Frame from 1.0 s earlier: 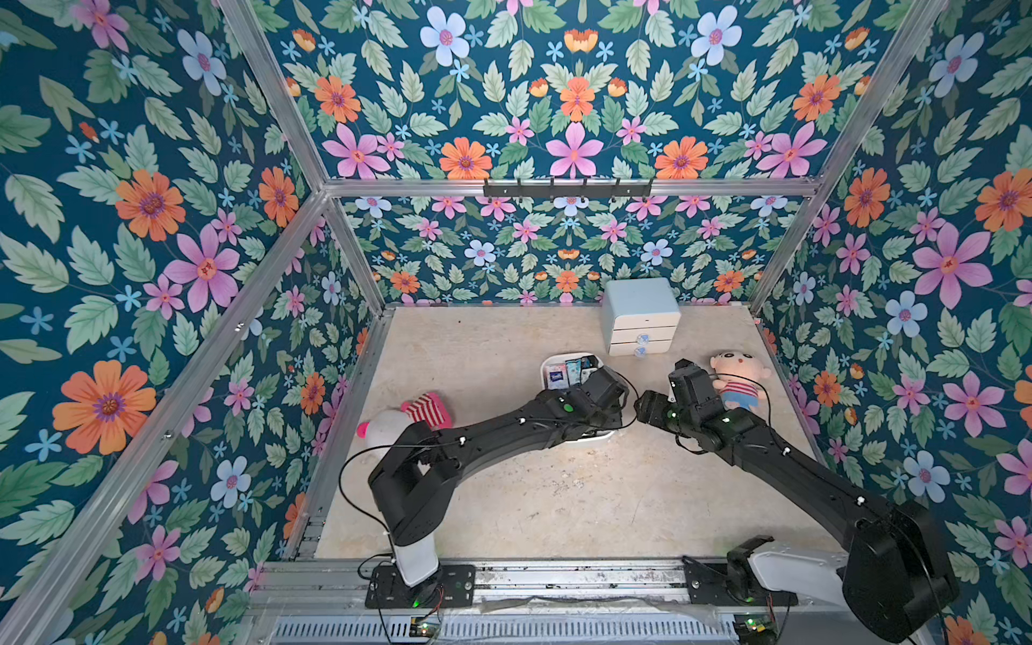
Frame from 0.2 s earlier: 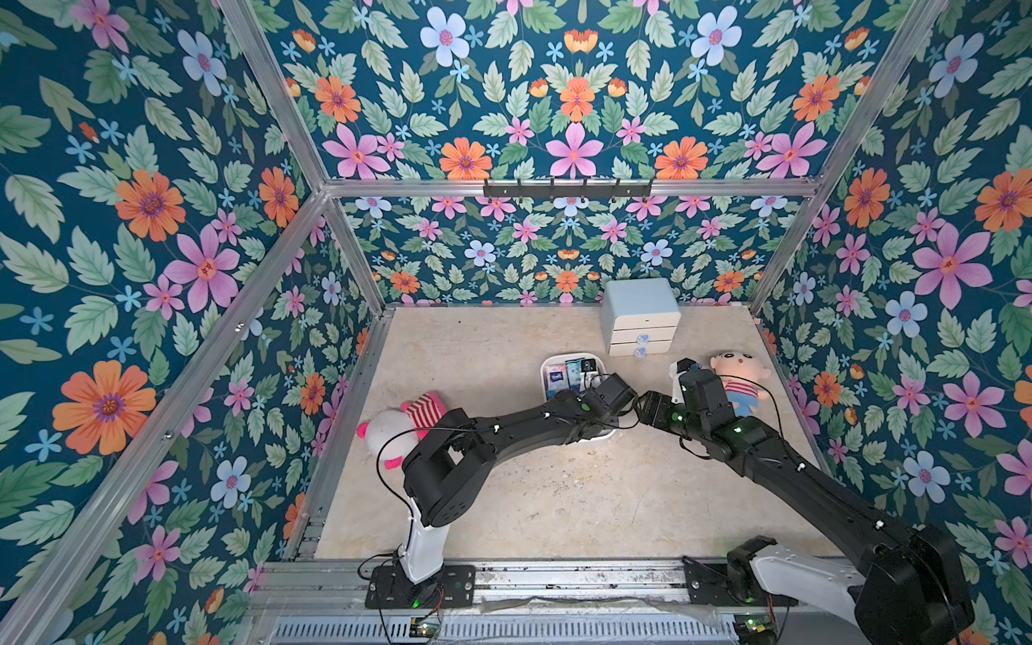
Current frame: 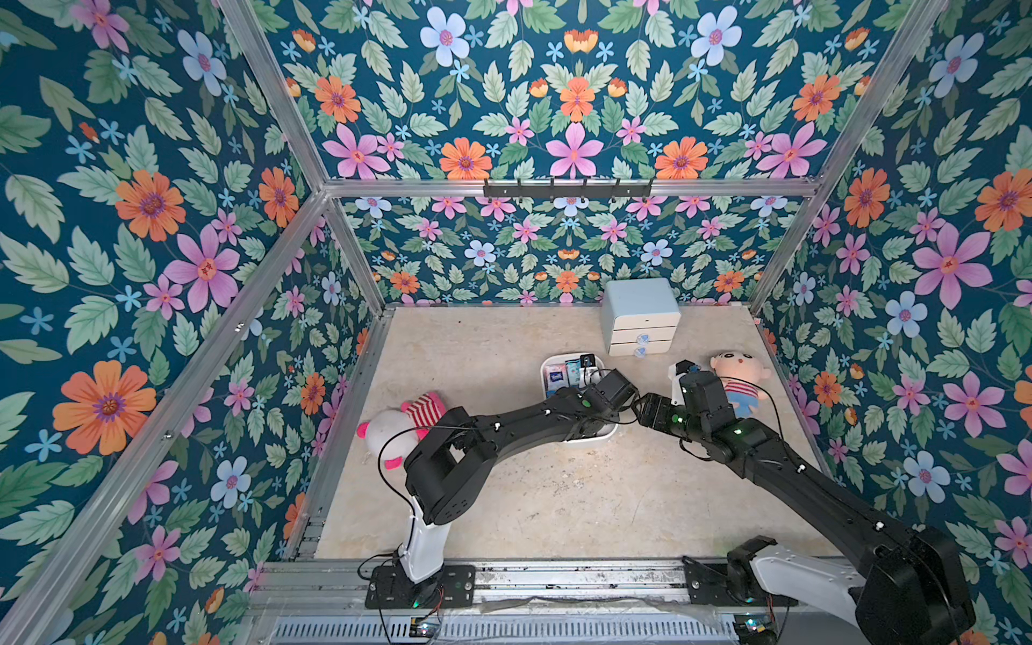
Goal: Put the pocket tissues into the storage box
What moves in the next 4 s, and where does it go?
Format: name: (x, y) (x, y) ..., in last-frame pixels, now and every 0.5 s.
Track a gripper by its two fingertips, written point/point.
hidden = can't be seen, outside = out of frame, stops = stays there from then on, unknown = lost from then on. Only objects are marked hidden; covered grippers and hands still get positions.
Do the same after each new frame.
left gripper: (618, 410)/(608, 403) (600, 398)/(589, 393) (543, 406)/(531, 401) (505, 412)/(492, 406) (496, 416)/(483, 410) (490, 420)/(477, 415) (484, 422)/(471, 418) (439, 443)/(421, 443) (436, 416)/(413, 417)
right gripper: (634, 414)/(637, 403) (611, 422)/(614, 413) (592, 426)/(596, 415) (581, 423)/(586, 412) (582, 418)/(587, 407) (582, 424)/(587, 413) (590, 424)/(595, 414) (676, 426)/(681, 413) (700, 421)/(712, 413)

